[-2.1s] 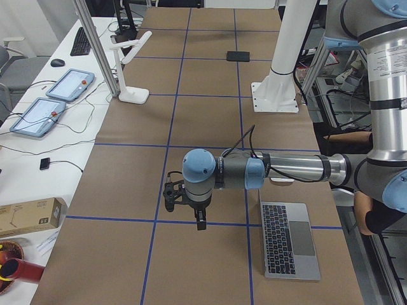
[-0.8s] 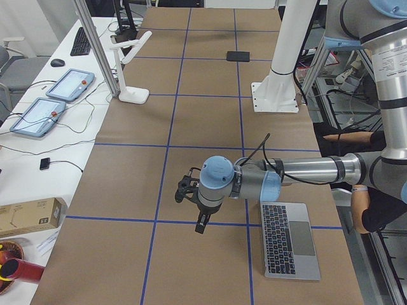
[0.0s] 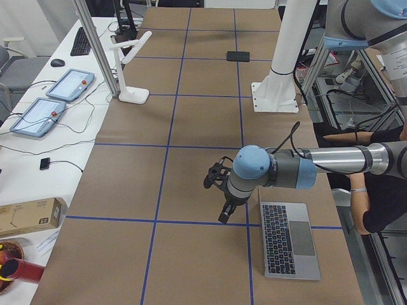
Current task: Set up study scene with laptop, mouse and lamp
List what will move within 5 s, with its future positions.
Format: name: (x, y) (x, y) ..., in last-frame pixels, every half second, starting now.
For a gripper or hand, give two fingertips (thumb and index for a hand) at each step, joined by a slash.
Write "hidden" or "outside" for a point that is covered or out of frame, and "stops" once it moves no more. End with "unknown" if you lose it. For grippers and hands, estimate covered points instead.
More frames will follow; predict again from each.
robot's left gripper: (227, 215)/(239, 195) (234, 209)/(249, 191) (238, 207)/(254, 190) (242, 204)/(258, 187) (243, 203)/(260, 188) (244, 203)/(262, 189) (244, 204)/(264, 192) (244, 203)/(265, 195) (247, 204)/(266, 197) (250, 205)/(264, 200) (250, 203)/(260, 200)

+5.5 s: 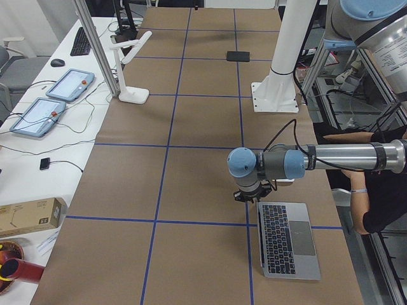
gray laptop: (287, 239) (285, 233) (284, 228) (279, 223) (259, 218) (238, 201) (219, 179) (201, 157) (193, 142) (190, 129) (186, 116)
robot's left gripper: (252, 202)/(259, 200) (255, 201)/(256, 200) (254, 197)/(255, 197) (246, 190)/(247, 190) (232, 185)/(233, 185) (205, 166)/(207, 166) (180, 136)/(181, 136) (177, 113)/(178, 113) (178, 94)/(179, 94) (175, 79)/(176, 79) (170, 71)/(171, 71)

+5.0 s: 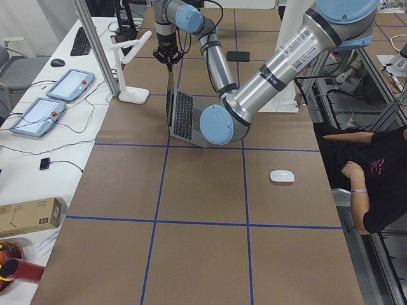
gray laptop: (186, 116) (189, 113) (188, 114) (184, 116) (181, 117) (179, 119) (177, 120) stops
hand on the left: (350, 161)/(347, 165) (350, 161)/(347, 165) (350, 161)/(347, 165) (350, 161)/(347, 165) (350, 161)/(347, 165) (349, 161)/(346, 165) (349, 160)/(345, 164) (345, 159)/(341, 161) (340, 157)/(336, 156) stops
robot's left gripper: (170, 71)/(171, 71) (172, 70)/(173, 70) (172, 70)/(173, 70) (168, 72)/(169, 72) (169, 75)/(170, 75) (166, 80)/(167, 80) (163, 83)/(164, 83) (163, 84)/(164, 84) (163, 86)/(164, 86) stops

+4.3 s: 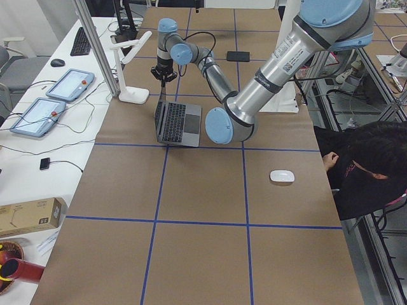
hand on the left: (337, 156)/(333, 154) (342, 157)/(337, 154) (342, 158)/(337, 155) (340, 157)/(335, 155) (337, 154)/(333, 153) (338, 149)/(333, 148) (340, 141)/(334, 140) (340, 137)/(333, 134) (340, 135)/(334, 134) stops
hand on the right: outside outside outside outside outside (362, 122)/(355, 120) (351, 131)/(345, 134) (346, 133)/(347, 137) outside outside outside
robot's left gripper: (163, 87)/(164, 87) (164, 87)/(165, 87) (164, 88)/(165, 88) (164, 88)/(165, 89) (163, 88)/(166, 88) (162, 85)/(168, 86) (160, 79)/(177, 82) (168, 99)/(186, 97) (173, 133)/(187, 122) (185, 168)/(193, 152) (190, 183)/(197, 167)
robot's right gripper: (197, 11)/(196, 5) (197, 11)/(196, 5) (198, 12)/(196, 5) (197, 12)/(195, 6) (196, 12)/(195, 6) (196, 12)/(194, 6) (196, 12)/(194, 6) (196, 16)/(192, 10) (205, 14)/(201, 10) (221, 19)/(218, 15) (223, 30)/(223, 27)

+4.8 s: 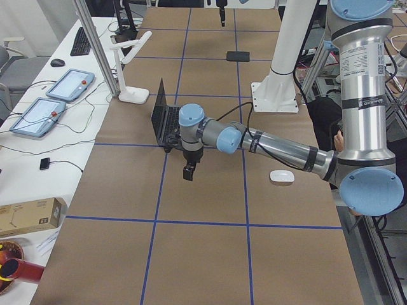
robot's left gripper: (190, 180)/(197, 163) (189, 186)/(196, 169) (189, 185)/(197, 169) (189, 185)/(196, 168) (188, 185)/(196, 168) (188, 185)/(196, 169) (188, 186)/(196, 169) (187, 186)/(195, 169) (187, 188)/(195, 171) stops
robot's right gripper: (223, 26)/(222, 22) (227, 39)/(226, 36) (230, 44)/(229, 41) (235, 48)/(233, 45) (237, 50)/(235, 47) (237, 51)/(235, 48) (236, 52)/(234, 49) stops

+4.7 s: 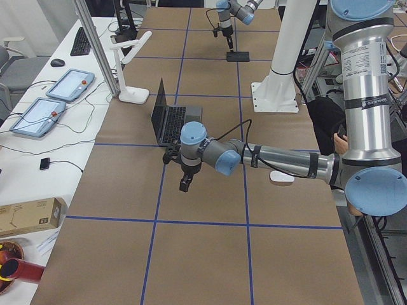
black mouse pad: (238, 57) (238, 57) (238, 57) (238, 57) (238, 57) (238, 57) (238, 57) (237, 57) (230, 53) (223, 50) (212, 48)
hand on the left: (343, 137)/(335, 133) (343, 137)/(335, 132) (343, 137)/(335, 130) (342, 136)/(335, 129) (344, 133)/(337, 131) (345, 131)/(339, 132) (345, 129)/(338, 133) (344, 128)/(338, 134) (345, 130)/(338, 132) (346, 133)/(339, 130) (348, 133)/(341, 130)
robot's left gripper: (186, 190)/(194, 173) (185, 191)/(194, 174) (185, 191)/(194, 174) (185, 191)/(194, 174) (185, 191)/(194, 174) (185, 191)/(194, 174) (185, 191)/(194, 174) (185, 191)/(194, 174) (185, 190)/(194, 173) (186, 189)/(193, 172) (195, 188)/(198, 170)
robot's right gripper: (232, 52)/(232, 50) (233, 53)/(233, 51) (234, 53)/(234, 51) (234, 53)/(234, 51) (234, 53)/(234, 51) (235, 54)/(235, 51) (235, 53)/(235, 52) (234, 52)/(234, 51) (231, 50)/(231, 50) (223, 43)/(223, 43) (208, 40)/(208, 40)

